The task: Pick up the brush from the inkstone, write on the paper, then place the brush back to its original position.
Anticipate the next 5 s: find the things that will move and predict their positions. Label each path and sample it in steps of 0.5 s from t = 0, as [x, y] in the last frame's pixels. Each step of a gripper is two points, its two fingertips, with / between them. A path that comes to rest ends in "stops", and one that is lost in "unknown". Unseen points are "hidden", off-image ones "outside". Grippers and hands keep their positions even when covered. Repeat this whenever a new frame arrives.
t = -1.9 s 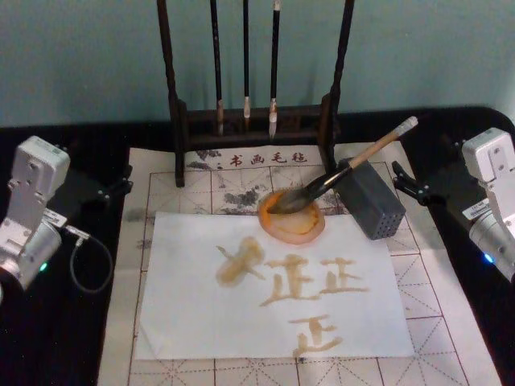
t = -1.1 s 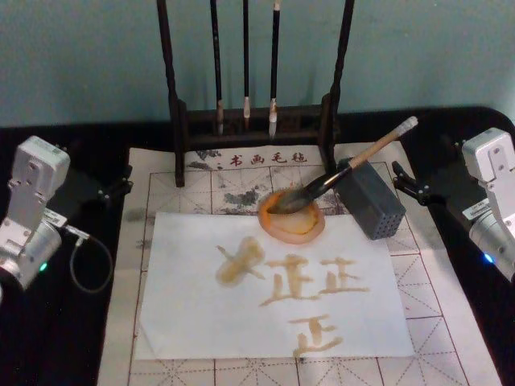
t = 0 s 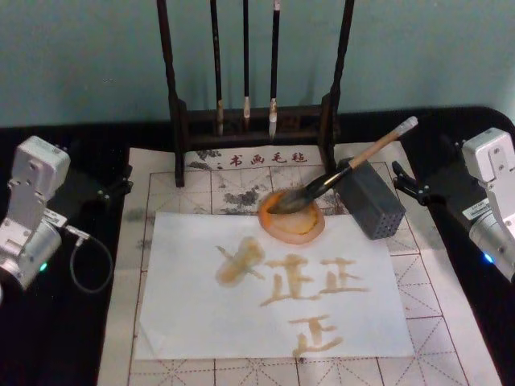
robot's right gripper: [396, 164]/[443, 138] [396, 163]/[443, 137] [391, 164]/[436, 146] [390, 163]/[430, 162] [386, 146]/[418, 160] [374, 135]/[403, 155] [368, 130]/[396, 152] [362, 127]/[388, 151] [358, 128]/[385, 152] [361, 127]/[387, 150] [362, 123]/[388, 148]

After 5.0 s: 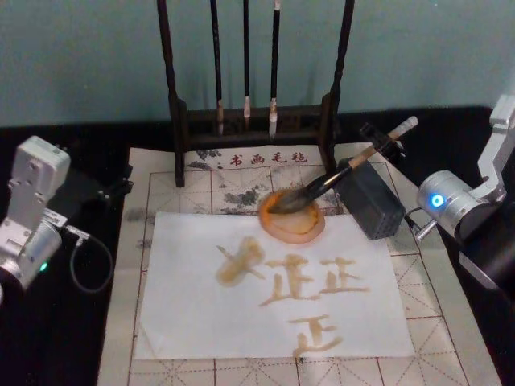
large calligraphy brush with wooden handle: [340, 170] [340, 170] [340, 170] [340, 170] [340, 169] [341, 163] [345, 146] [351, 135] [356, 138] [365, 162] [350, 179]
robot's right gripper: [362, 123]/[388, 148] [362, 122]/[387, 147] [363, 123]/[385, 145] [369, 129]/[379, 140] [372, 133]/[377, 138] [372, 125]/[377, 130] [371, 102]/[377, 106] [369, 87]/[377, 87] [367, 91]/[374, 87] [373, 116]/[380, 110] [363, 138]/[370, 131]

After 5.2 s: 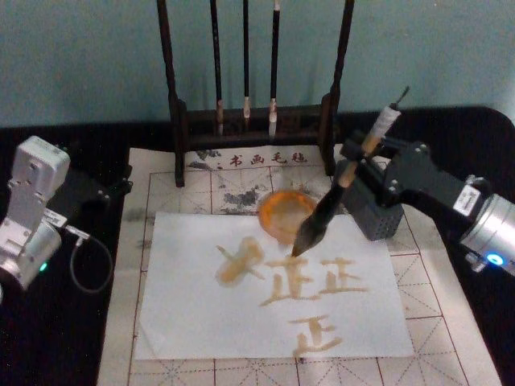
large calligraphy brush with wooden handle: [342, 185] [304, 195] [278, 216] [261, 230] [251, 242] [249, 248] [250, 252] [251, 256] [257, 257] [268, 253] [279, 239]
robot's right gripper: [348, 143]/[355, 135] [309, 153]/[315, 145] [281, 173]/[287, 164] [261, 189]/[266, 180] [250, 202]/[255, 192] [242, 212]/[247, 202] [241, 216]/[246, 206] [246, 220]/[251, 210] [254, 220]/[259, 210] [264, 218]/[269, 208] [275, 212]/[280, 202]

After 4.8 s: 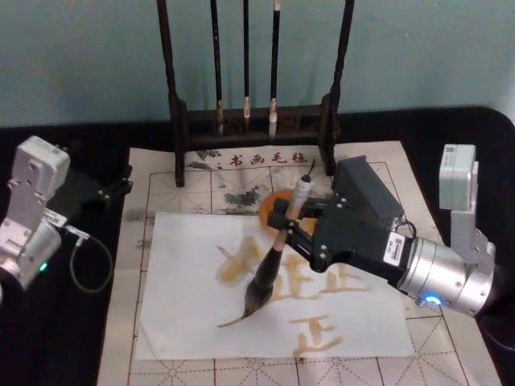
large calligraphy brush with wooden handle: [274, 250] [286, 223] [303, 184] [321, 149] [329, 150] [336, 152] [338, 155] [339, 159] [339, 162] [339, 165] [340, 167]
robot's right gripper: [272, 214]/[277, 204] [282, 203]/[287, 193] [308, 141]/[314, 134] [340, 91]/[346, 89] [350, 95]/[356, 96] [359, 105]/[366, 107] [365, 110]/[371, 113] [365, 115]/[370, 120] [367, 121]/[372, 126] [366, 125]/[372, 129] [368, 126]/[374, 131]

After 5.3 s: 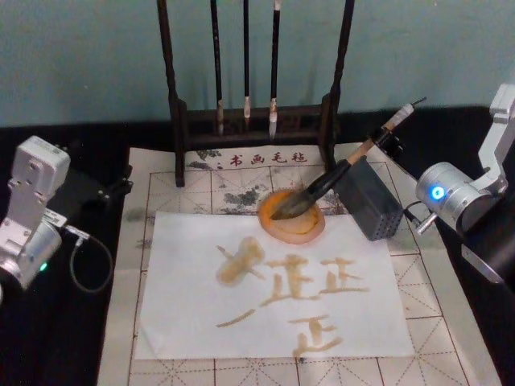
robot's right gripper: [370, 127]/[375, 132] [369, 129]/[374, 134] [367, 127]/[375, 134] [360, 120]/[380, 140] [358, 117]/[384, 143] [361, 122]/[387, 148] [374, 134]/[401, 159] [371, 152]/[407, 160] [353, 184]/[395, 172] [352, 190]/[394, 176] [353, 190]/[394, 176]

